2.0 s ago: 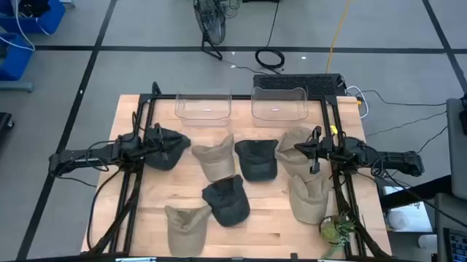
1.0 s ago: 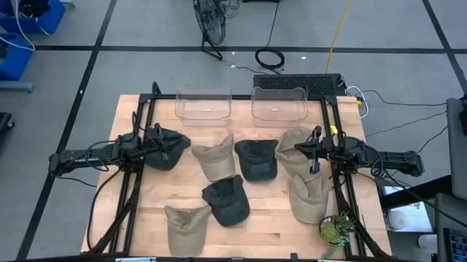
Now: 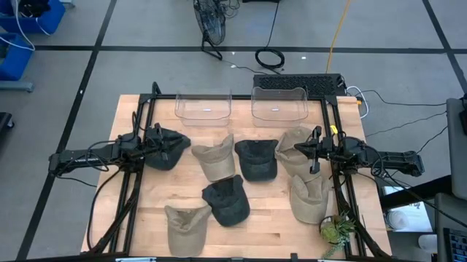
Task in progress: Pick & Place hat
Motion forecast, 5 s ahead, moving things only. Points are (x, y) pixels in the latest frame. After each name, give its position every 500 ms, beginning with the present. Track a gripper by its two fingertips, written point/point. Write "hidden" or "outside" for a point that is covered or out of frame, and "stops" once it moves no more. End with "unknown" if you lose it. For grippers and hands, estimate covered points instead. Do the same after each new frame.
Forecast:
robot's right gripper: (293, 148)/(293, 148) (290, 139)/(290, 139) (275, 125)/(275, 125) (285, 128)/(285, 128) (314, 140)/(317, 138) (307, 147)/(312, 143) (296, 149)/(296, 149) (296, 155)/(296, 155) (296, 156)/(296, 156) (296, 149)/(296, 149) (299, 131)/(299, 131)

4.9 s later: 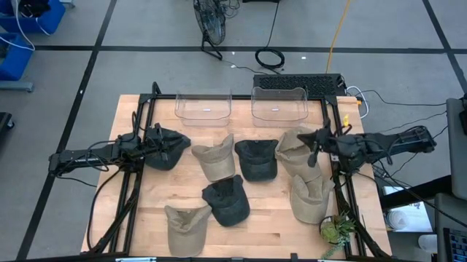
tan baseball cap: (298, 154) (298, 154) (298, 154) (297, 153) (297, 152) (296, 151) (292, 115) (289, 86) (285, 89) (279, 96) (279, 97)
robot's right gripper: (297, 135)/(297, 135) (300, 129)/(300, 129) (313, 138)/(316, 137) (307, 147)/(316, 146) (307, 153)/(309, 153) (305, 141)/(305, 141) (302, 109)/(302, 109) (299, 86)/(299, 86) (298, 94)/(298, 94) (290, 98)/(292, 98) (289, 97)/(295, 97)

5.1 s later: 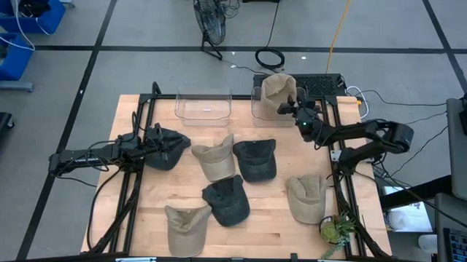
black baseball cap: (166, 148) (166, 148) (166, 148) (166, 148) (166, 148) (166, 148) (166, 148) (166, 148) (166, 148) (167, 157) (176, 146)
robot's left gripper: (183, 137)/(184, 140) (183, 137)/(184, 140) (183, 137)/(184, 140) (182, 134)/(183, 137) (184, 135)/(184, 135) (163, 125)/(164, 126) (155, 131)/(164, 134) (151, 130)/(161, 135) (150, 139)/(157, 143) (157, 150)/(157, 150) (165, 137)/(166, 137)
robot's right gripper: (289, 95)/(296, 95) (282, 106)/(284, 104) (284, 142)/(284, 142) (291, 161)/(291, 161) (288, 165)/(288, 165) (285, 154)/(285, 154) (283, 152)/(283, 152) stops

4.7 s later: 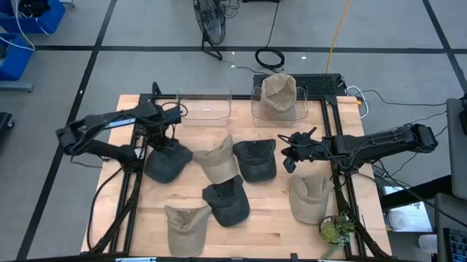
black baseball cap: (167, 161) (181, 136) (196, 111) (207, 93) (206, 99) stops
robot's left gripper: (157, 151)/(157, 151) (174, 115)/(175, 115) (194, 81)/(194, 81) (194, 90)/(194, 90) (193, 95)/(193, 95) (192, 96)/(196, 96) (200, 93)/(208, 92) (211, 102)/(213, 104) (219, 145)/(219, 145) (215, 162)/(215, 162) (206, 154)/(206, 154)
robot's right gripper: (281, 151)/(281, 151) (280, 148)/(280, 148) (277, 146)/(277, 146) (277, 146)/(277, 146) (277, 146)/(277, 146) (277, 146)/(277, 146) (277, 146)/(277, 146) (277, 146)/(277, 146) (274, 144)/(274, 144) (272, 146)/(272, 146) (273, 154)/(273, 154)

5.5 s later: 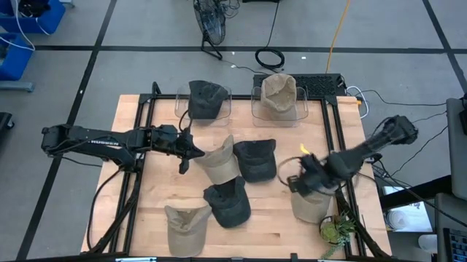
tan baseball cap: (311, 199) (312, 197) (310, 194) (303, 192) (284, 190) (282, 191) (277, 192) (272, 192) (267, 182) (264, 156) (260, 129)
tan baseball cap: (218, 161) (218, 161) (218, 161) (217, 161) (213, 159) (210, 159) (208, 158) (206, 157) stops
black baseball cap: (255, 160) (255, 160) (255, 160) (254, 159) (249, 156) (248, 155) (247, 154) (247, 154) (247, 152) (247, 147) (247, 142)
robot's right gripper: (304, 182)/(305, 182) (322, 201)/(332, 200) (319, 192)/(333, 191) (311, 193)/(323, 193) (289, 183)/(297, 182) (299, 180)/(309, 181) (289, 184)/(297, 185) (290, 182)/(293, 182) (278, 175)/(278, 175) (270, 157)/(270, 157) (268, 122)/(268, 122)

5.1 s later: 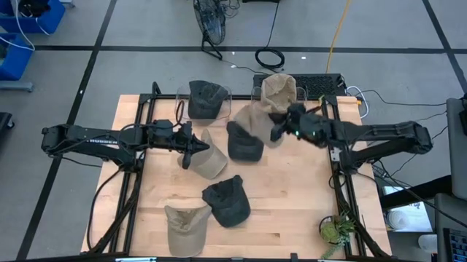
tan baseball cap: (260, 124) (275, 89) (275, 97) stops
robot's left gripper: (211, 147)/(211, 147) (210, 136)/(210, 136) (209, 133)/(209, 133) (209, 132)/(209, 132) (210, 132)/(210, 132) (210, 133)/(210, 133) (210, 136)/(210, 136) (207, 143)/(207, 144) (204, 145)/(204, 145) (206, 170)/(206, 170) (198, 184)/(204, 186)
robot's right gripper: (270, 112)/(270, 112) (285, 77)/(285, 77) (292, 90)/(292, 90) (294, 99)/(294, 99) (292, 99)/(296, 98) (301, 88)/(308, 87) (279, 103)/(279, 103) (270, 144)/(270, 144) (290, 159)/(290, 159) (300, 162)/(300, 162) (298, 164)/(298, 164)

